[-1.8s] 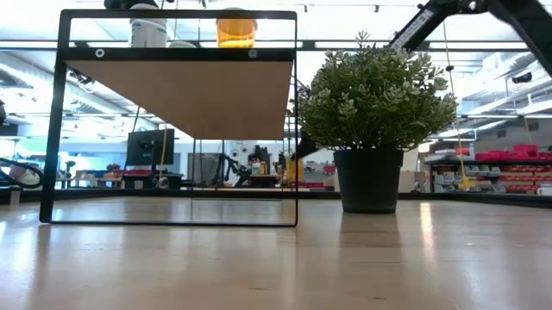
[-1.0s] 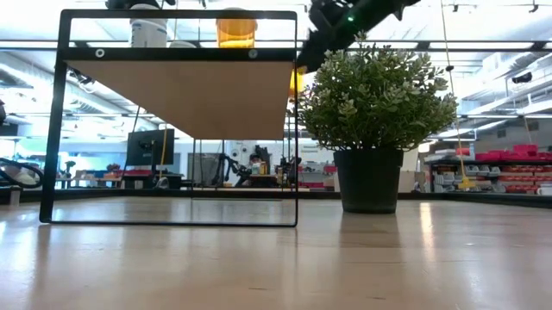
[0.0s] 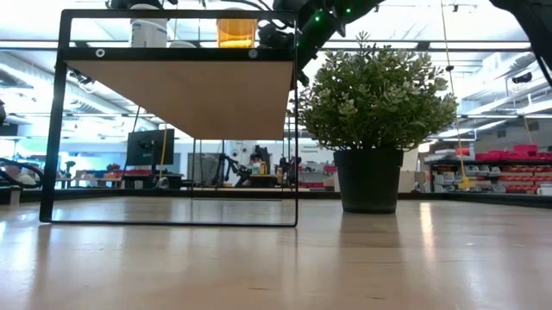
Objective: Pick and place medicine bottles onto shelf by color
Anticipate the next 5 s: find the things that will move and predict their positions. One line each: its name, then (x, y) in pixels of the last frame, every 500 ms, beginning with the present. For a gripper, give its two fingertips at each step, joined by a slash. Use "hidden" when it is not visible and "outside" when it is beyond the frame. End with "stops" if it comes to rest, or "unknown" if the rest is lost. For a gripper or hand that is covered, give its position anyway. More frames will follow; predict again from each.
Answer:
robot's left gripper: (169, 22)/(177, 7) (169, 22)/(177, 7) (169, 22)/(177, 7) (169, 22)/(177, 7) (177, 18)/(184, 2) outside outside outside outside stops
robot's right gripper: (254, 97)/(264, 100) (256, 102)/(266, 105) (256, 99)/(268, 104) (263, 69)/(274, 78) (327, 45)/(341, 59) (395, 7)/(422, 24) outside outside outside outside outside

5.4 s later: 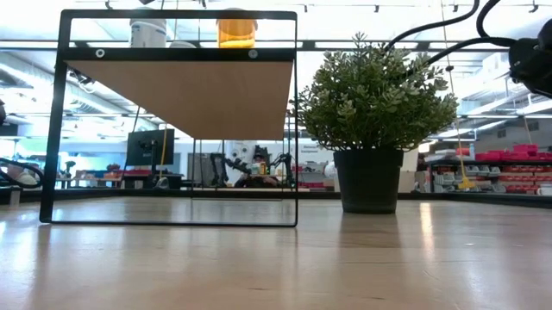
orange pill bottle with white cap: hidden hidden hidden hidden (313, 49) hidden hidden hidden hidden (263, 40) (272, 46)
robot's left gripper: (198, 2)/outside (197, 2)/outside (195, 5)/outside (194, 5)/outside (194, 5)/outside outside outside (215, 29)/(223, 13) (232, 63)/(241, 50) (237, 65)/(245, 54) (240, 57)/(245, 48)
robot's right gripper: outside outside outside outside (315, 27)/(329, 47) (274, 65)/(288, 80) (272, 70)/(287, 85) (273, 71)/(287, 86) (266, 54)/(279, 71) (263, 22)/(274, 42) (278, 32)/(290, 51)

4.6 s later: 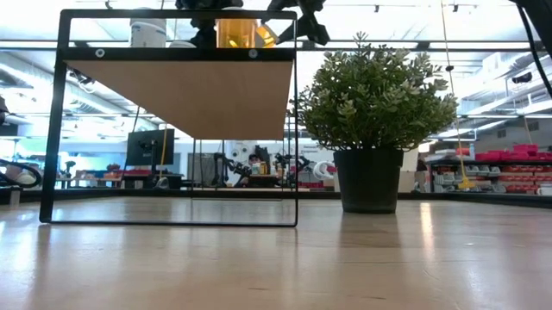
orange pill bottle with white cap: (264, 39) (274, 47) (273, 47) (270, 41) (267, 37) hidden hidden hidden hidden (287, 107) (288, 106)
robot's left gripper: (239, 64)/(247, 53) (240, 58)/(245, 48) (249, 51)/(255, 44) (247, 52)/(254, 44) (246, 53)/(252, 45) (245, 54)/(252, 46) (238, 60)/(244, 52) (231, 64)/(237, 57) (225, 67)/(231, 60) (221, 69)/(227, 62) (221, 69)/(227, 62)
robot's right gripper: (263, 21)/(275, 41) (278, 32)/(290, 51) (278, 31)/(289, 50) (269, 23)/(279, 44) (264, 19)/(274, 40) (267, 33)/(278, 50) (268, 72)/(281, 87) (286, 80)/(287, 89) (279, 75)/(269, 77) (287, 99)/(266, 97) (284, 99)/(266, 97)

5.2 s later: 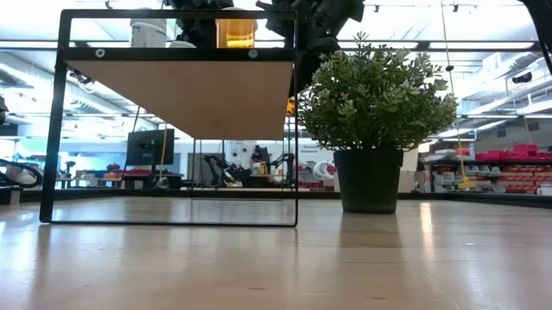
orange pill bottle with white cap: (288, 106) (285, 103) hidden (273, 43) (290, 44) hidden (256, 49) (254, 46) (254, 46) (255, 47) hidden
robot's left gripper: (221, 69)/(227, 62) (221, 69)/(227, 62) (220, 69)/(226, 62) (212, 60)/(218, 54) (211, 59)/(217, 52) (211, 59)/(218, 52) (233, 71)/(240, 65) (248, 66)/(255, 58) (237, 75)/(243, 67) (246, 65)/(252, 57) (248, 63)/(254, 54)
robot's right gripper: (282, 98)/(267, 97) (279, 103)/(270, 104) (267, 82)/(265, 92) (271, 43)/(270, 55) (284, 42)/(287, 56) (266, 73)/(273, 85) (256, 57)/(262, 70) (253, 55)/(259, 69) (253, 53)/(259, 67) (254, 57)/(260, 70) (254, 66)/(261, 78)

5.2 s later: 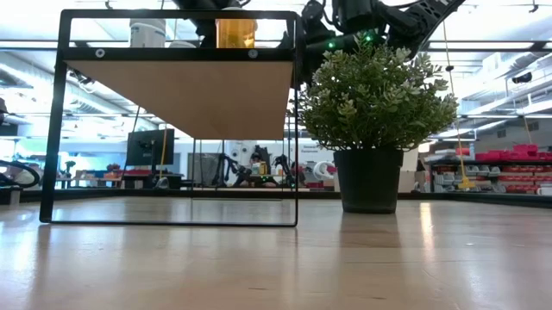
robot's left gripper: (245, 66)/(251, 57) (235, 57)/(240, 49) (237, 56)/(242, 48) (237, 56)/(242, 48) (237, 57)/(243, 48) (236, 57)/(242, 48) (235, 58)/(242, 49) (235, 58)/(241, 49) (235, 58)/(241, 49) (229, 40)/(234, 30) outside
robot's right gripper: (255, 69)/(261, 80) (261, 86)/(268, 94) (257, 101)/(264, 109) (254, 101)/(261, 110) (253, 102)/(263, 113) (253, 93)/(262, 107) (255, 96)/(263, 110) (251, 85)/(260, 100) (242, 63)/(253, 84) (251, 23)/(263, 50) (329, 4)/(335, 18)

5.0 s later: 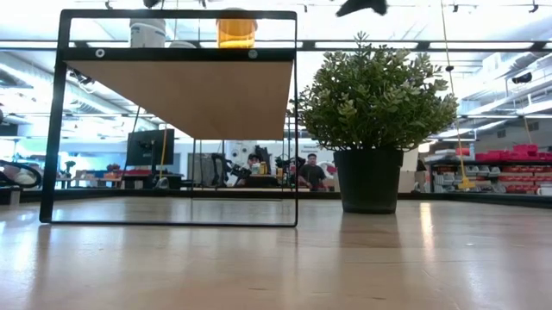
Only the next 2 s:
robot's left gripper: outside (154, 12)/(154, 12) (135, 46)/(135, 46) (145, 68)/(145, 68) (150, 77)/(150, 77)
robot's right gripper: (329, 4)/(335, 18) (392, 42)/(392, 43) (409, 78)/(409, 79) (414, 110)/(414, 110) (421, 129)/(421, 129)

